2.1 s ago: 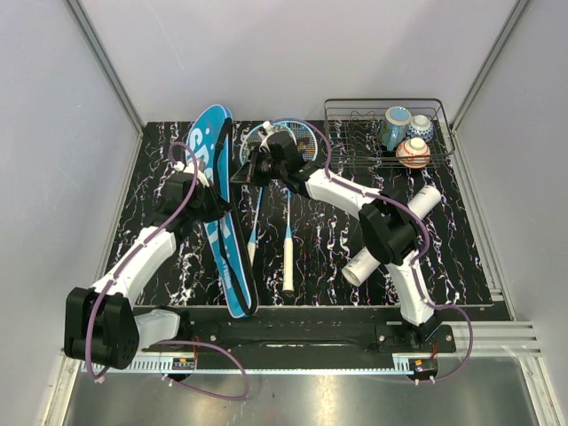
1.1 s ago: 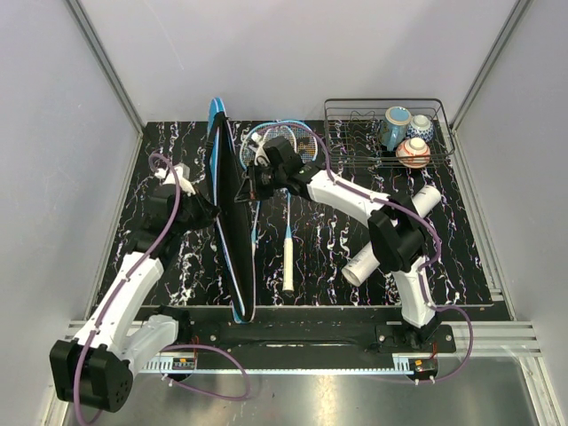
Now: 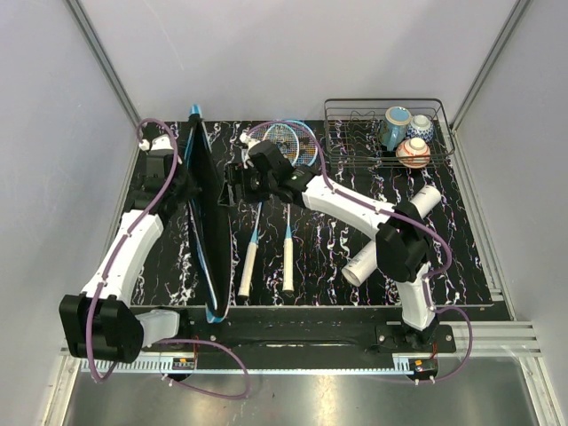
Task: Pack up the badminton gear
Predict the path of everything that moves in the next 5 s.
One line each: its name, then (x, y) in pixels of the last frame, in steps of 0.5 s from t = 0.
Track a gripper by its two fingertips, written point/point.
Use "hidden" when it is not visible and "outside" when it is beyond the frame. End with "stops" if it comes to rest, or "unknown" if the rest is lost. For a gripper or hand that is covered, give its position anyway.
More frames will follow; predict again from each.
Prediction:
blue and black racket bag: (209, 211) (207, 212) (199, 215) (199, 217) (201, 218) (203, 219) (207, 219) (213, 219) (226, 217) (241, 214) (243, 214)
blue badminton racket: (259, 201) (259, 201) (259, 201) (262, 200) (267, 198) (270, 194) (264, 205) (257, 212) (250, 210) (245, 203) (245, 216)
robot's left gripper: (193, 186)/(193, 186) (187, 192)/(187, 192) (181, 199)/(181, 199) (178, 199)/(178, 199) (178, 199)/(178, 199) (182, 199)/(182, 199) (182, 198)/(182, 198) (183, 197)/(183, 197) (214, 189)/(214, 189) (236, 191)/(236, 191) (231, 193)/(231, 193)
robot's right gripper: (220, 203)/(241, 199) (261, 181)/(286, 188) (259, 199)/(276, 203) (262, 202)/(266, 203) (268, 192)/(268, 192) (286, 194)/(286, 194) (271, 225)/(271, 225) (274, 234)/(274, 234) (240, 208)/(240, 208) (240, 184)/(240, 184) (238, 188)/(238, 188)

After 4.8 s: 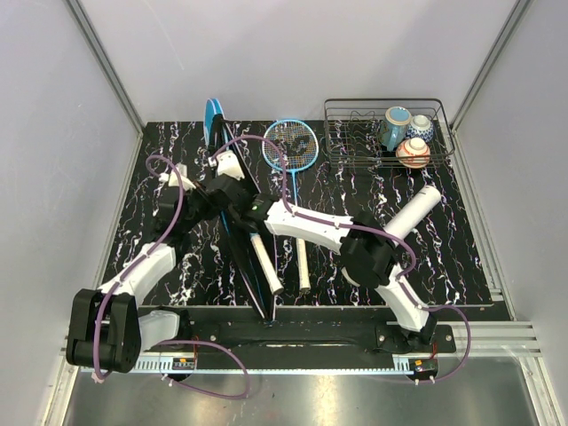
blue and black racket bag: (241, 213) (246, 215) (246, 216) (240, 217) (233, 219) (223, 229) (226, 226) (226, 226) (223, 226) (219, 223) (220, 222)
blue badminton racket: (296, 194) (296, 194) (296, 194) (296, 194) (296, 194) (296, 194) (296, 194) (295, 192) (293, 178) (292, 171) (293, 208)
robot's left gripper: (232, 195)/(232, 195) (236, 199)/(236, 199) (234, 201)/(234, 201) (236, 208)/(236, 208) (227, 213)/(227, 213) (206, 202)/(206, 202) (212, 206)/(212, 206) (212, 208)/(212, 208) (207, 206)/(207, 206) (207, 203)/(207, 203) (214, 200)/(214, 200)
robot's right gripper: (238, 190)/(238, 190) (244, 194)/(244, 194) (249, 201)/(249, 201) (241, 205)/(264, 195) (236, 184)/(263, 168) (277, 199)/(297, 194) (290, 205)/(302, 203) (296, 196)/(296, 196) (295, 181)/(295, 181) (303, 166)/(303, 166) (301, 218)/(301, 218)

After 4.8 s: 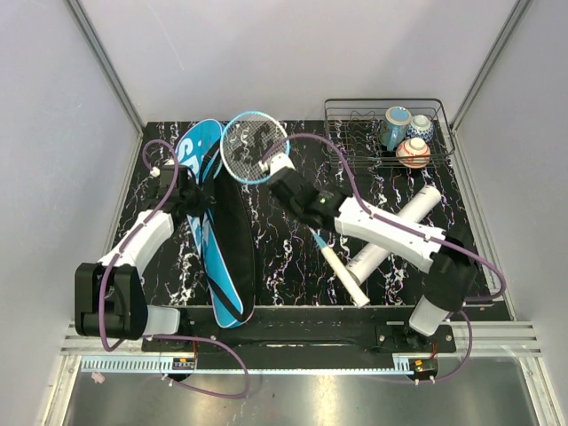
blue and black racket bag: (220, 222) (221, 222) (230, 221) (239, 220) (253, 214) (268, 206) (265, 211) (264, 218) (268, 226) (272, 231) (270, 214)
blue badminton racket: hidden hidden hidden hidden hidden (259, 197) (258, 204) (257, 211) (262, 218) (266, 222) (264, 207)
blue badminton racket: (291, 196) (295, 227) (288, 228) (281, 229) (275, 215) (269, 196) (268, 205) (266, 211) (270, 218) (274, 222) (275, 207)
robot's left gripper: (212, 201)/(212, 201) (214, 200)/(214, 200) (218, 195)/(218, 195) (224, 193)/(224, 193) (256, 190)/(256, 190) (258, 190)/(258, 190) (256, 198)/(256, 198) (254, 200)/(254, 200) (261, 209)/(261, 209) stops
robot's right gripper: (295, 203)/(295, 203) (296, 231)/(296, 231) (287, 232)/(287, 232) (282, 234)/(282, 234) (272, 208)/(272, 208) (267, 188)/(267, 188) (264, 200)/(264, 200) (258, 209)/(265, 207) (271, 228)/(293, 216) (266, 253)/(278, 246) (269, 248)/(269, 248)

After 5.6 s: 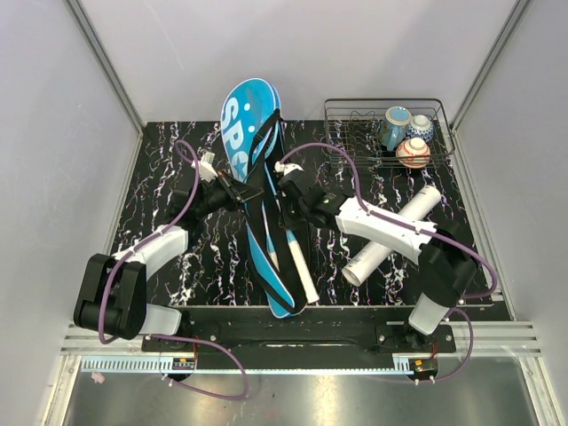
blue and black racket bag: (268, 195) (263, 213) (260, 228) (261, 231) (262, 232) (264, 229) (267, 227) (270, 226) (266, 226) stops
blue badminton racket: (263, 189) (255, 206) (253, 219) (255, 223) (255, 224) hidden hidden (269, 227) (264, 227) stops
blue badminton racket: (276, 189) (262, 206) (254, 219) (256, 223) (256, 224) hidden hidden (270, 227) (265, 227) stops
robot's left gripper: (262, 190)/(262, 190) (251, 201)/(251, 201) (251, 209)/(251, 209) (252, 213)/(252, 213) (251, 211)/(253, 209) (271, 213)/(288, 214) (270, 215)/(289, 221) (276, 211)/(276, 211) (271, 207)/(271, 207) (274, 218)/(274, 218) (274, 219)/(274, 219)
robot's right gripper: (283, 223)/(283, 223) (264, 236)/(264, 236) (260, 221)/(282, 215) (274, 208)/(291, 202) (281, 200)/(281, 200) (278, 193)/(278, 193) (281, 195)/(281, 195) (284, 188)/(292, 193) (314, 176)/(330, 178) (340, 164)/(350, 167) (331, 166)/(338, 167)

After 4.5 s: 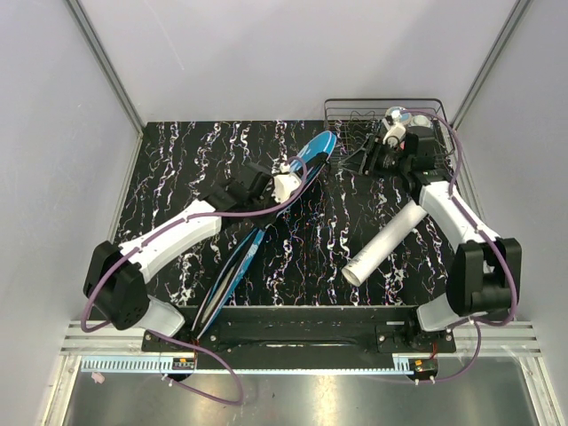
blue and black racket bag: (264, 229) (264, 229) (262, 228) (257, 227) (257, 227) (260, 228) (263, 227) (266, 221) (269, 208) (235, 193) (209, 189)
blue badminton racket: (263, 230) (263, 230) (261, 229) (257, 228) (256, 228) (258, 228) (261, 228) (265, 222) (273, 213) hidden hidden
robot's left gripper: (274, 219)/(274, 219) (274, 219)/(274, 219) (274, 219)/(274, 219) (272, 218)/(272, 218) (265, 203)/(274, 208) (266, 164)/(284, 166) (292, 173)/(305, 173) (298, 161)/(298, 161) (236, 144)/(236, 144) (175, 143)/(175, 143) (160, 147)/(160, 147)
robot's right gripper: (339, 166)/(348, 168) (330, 165)/(336, 166) (322, 164)/(326, 163) (314, 165)/(314, 165) (284, 197)/(284, 197) (283, 198)/(283, 198) (285, 199)/(285, 199) (285, 201)/(285, 201) (271, 225)/(271, 225) (284, 241)/(284, 241) (306, 280)/(306, 280)

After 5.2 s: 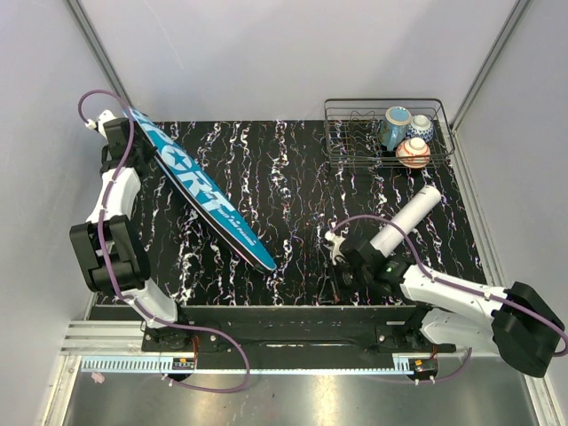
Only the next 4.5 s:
blue and black racket bag: (201, 191) (202, 190) (200, 192) (197, 194) (195, 195) (196, 195) (198, 195) (206, 196) (216, 189) (234, 202)
robot's left gripper: (149, 149)/(149, 149) (151, 148)/(151, 148) (141, 155)/(141, 155) (140, 156)/(140, 156) (140, 156)/(140, 156) (140, 156)/(140, 156) (140, 156)/(140, 156) (142, 157)/(142, 157) (184, 138)/(184, 138) (209, 147)/(209, 147)
robot's right gripper: (319, 300)/(319, 300) (283, 265)/(297, 260) (272, 250)/(290, 252) (263, 261)/(275, 262) (260, 265)/(271, 266) (264, 266)/(266, 267) (274, 266)/(274, 266) (287, 267)/(287, 267) (285, 248)/(310, 239) (291, 240)/(316, 233)

